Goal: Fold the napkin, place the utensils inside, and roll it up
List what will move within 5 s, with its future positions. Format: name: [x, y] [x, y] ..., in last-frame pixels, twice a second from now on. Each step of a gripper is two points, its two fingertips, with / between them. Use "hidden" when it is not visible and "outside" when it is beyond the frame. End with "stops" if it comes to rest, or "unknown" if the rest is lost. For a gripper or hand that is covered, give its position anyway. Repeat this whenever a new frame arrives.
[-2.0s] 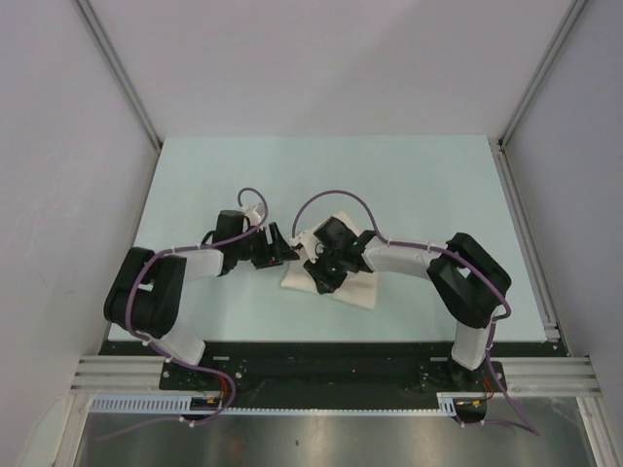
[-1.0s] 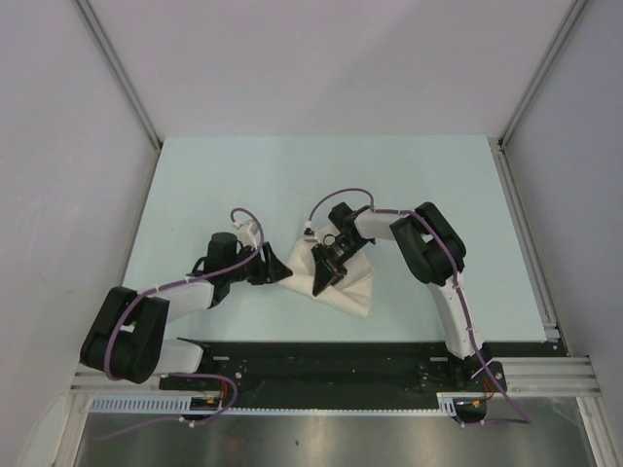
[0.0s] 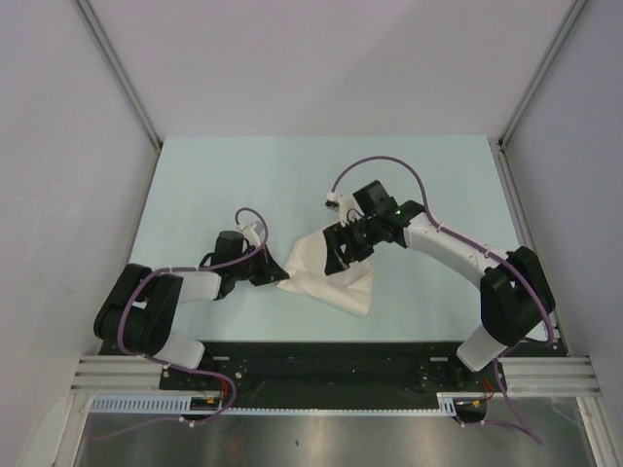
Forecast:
white cloth napkin: [332, 271] [332, 271] [332, 271] [332, 271] [332, 271] [332, 271] [332, 271] [328, 275] [323, 278] stops
robot's left gripper: [287, 275]/[287, 275] [288, 274]/[288, 274] [288, 274]/[288, 274] [287, 272]/[287, 272] [288, 272]/[288, 272] [288, 272]/[288, 272] [288, 272]/[288, 272] [284, 266]/[293, 263] [269, 264]/[283, 259] [275, 274]/[284, 271] [279, 277]/[279, 277]
robot's right gripper: [327, 273]/[343, 263] [340, 307]/[357, 295] [349, 313]/[354, 310] [351, 306]/[357, 306] [346, 273]/[363, 268] [305, 291]/[318, 272] [309, 298]/[319, 280] [312, 294]/[316, 287] [304, 303]/[306, 301] [306, 300]/[308, 300] [304, 293]/[310, 294]

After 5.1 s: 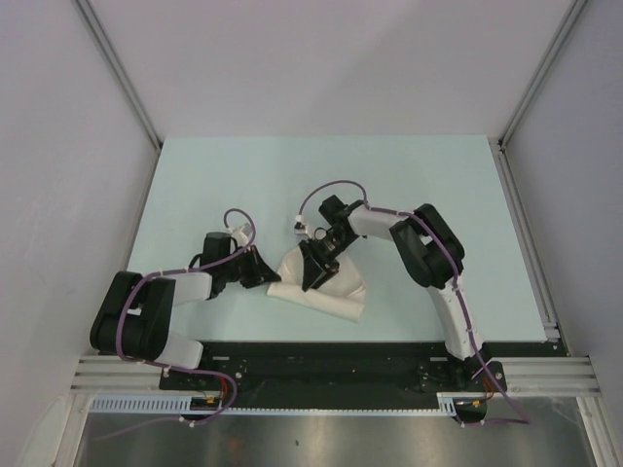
robot's left gripper: [279, 278]/[279, 278] [279, 278]/[279, 278] [280, 277]/[280, 277] [278, 275]/[279, 275] [261, 263]/[278, 259] [266, 273]/[280, 271] [278, 273]/[281, 272] stops
robot's right gripper: [304, 289]/[311, 289] [295, 289]/[306, 271] [302, 300]/[309, 284] [302, 301]/[306, 292] [304, 299]/[305, 297] [302, 297]/[303, 297] [302, 297]/[304, 297] [303, 275]/[312, 272] [297, 300]/[306, 282] [299, 298]/[307, 280] [301, 301]/[308, 286]

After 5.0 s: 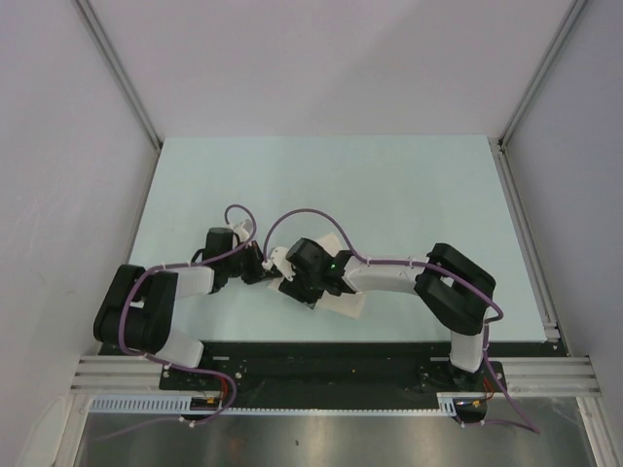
robot's left gripper: [280, 273]/[280, 273] [277, 268]/[282, 266] [263, 261]/[276, 256] [270, 274]/[282, 271] [279, 277]/[280, 277] [279, 277]/[279, 277] [282, 275]/[282, 275] [283, 275]/[283, 275] [275, 270]/[290, 265] [270, 268]/[282, 265] [277, 268]/[284, 267]
robot's right gripper: [301, 301]/[308, 285] [302, 294]/[304, 289] [298, 301]/[299, 300] [300, 300]/[301, 300] [300, 299]/[301, 299] [297, 278]/[307, 274] [295, 308]/[303, 289] [299, 303]/[305, 285] [300, 294]/[302, 290] stops

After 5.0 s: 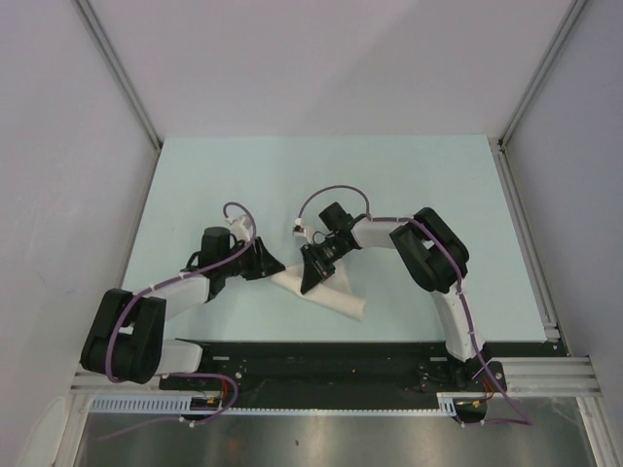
robot's left gripper: [277, 268]/[284, 267] [282, 269]/[282, 269] [284, 267]/[284, 267] [285, 266]/[285, 266] [281, 264]/[290, 261] [276, 253]/[290, 250] [279, 261]/[290, 259] [287, 259]/[287, 259] stops
robot's right gripper: [302, 292]/[303, 292] [300, 288]/[306, 287] [302, 277]/[314, 263] [308, 298]/[319, 278] [314, 292]/[319, 283] [314, 286]/[317, 285] [315, 284]/[318, 284] [317, 273]/[324, 275] [298, 280]/[309, 264] [310, 285]/[318, 269] [315, 286]/[321, 274]

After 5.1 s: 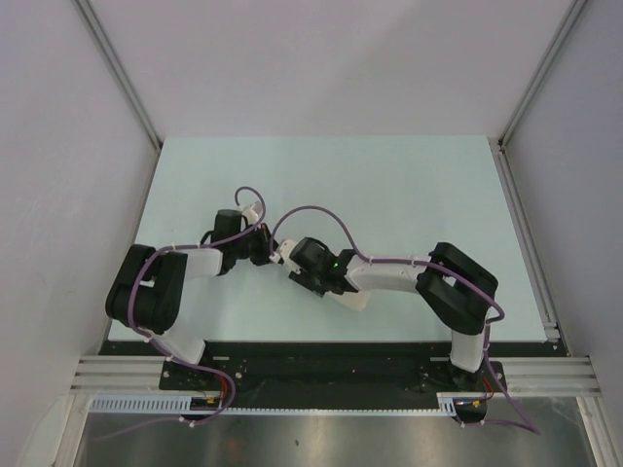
white cloth napkin: [324, 281] [323, 280] [322, 287] [323, 285] [324, 282] [325, 282] [326, 281] [328, 278] [331, 270] [353, 259] [383, 242]
robot's left gripper: [290, 256]/[290, 256] [280, 250]/[293, 246] [277, 263]/[290, 261] [285, 266]/[285, 266] [287, 262]/[287, 262] [288, 260]/[288, 260] [290, 256]/[290, 256] [290, 250]/[295, 247] [272, 234]/[287, 226] [269, 230]/[284, 222] [263, 229]/[278, 220]
robot's right gripper: [315, 285]/[321, 275] [312, 284]/[316, 281] [311, 286]/[314, 285] [310, 284]/[316, 282] [305, 263]/[317, 252] [308, 289]/[317, 269] [315, 286]/[324, 267] [315, 281]/[322, 269] [321, 269]/[327, 265] [344, 255]/[350, 253] [383, 233]/[389, 233]

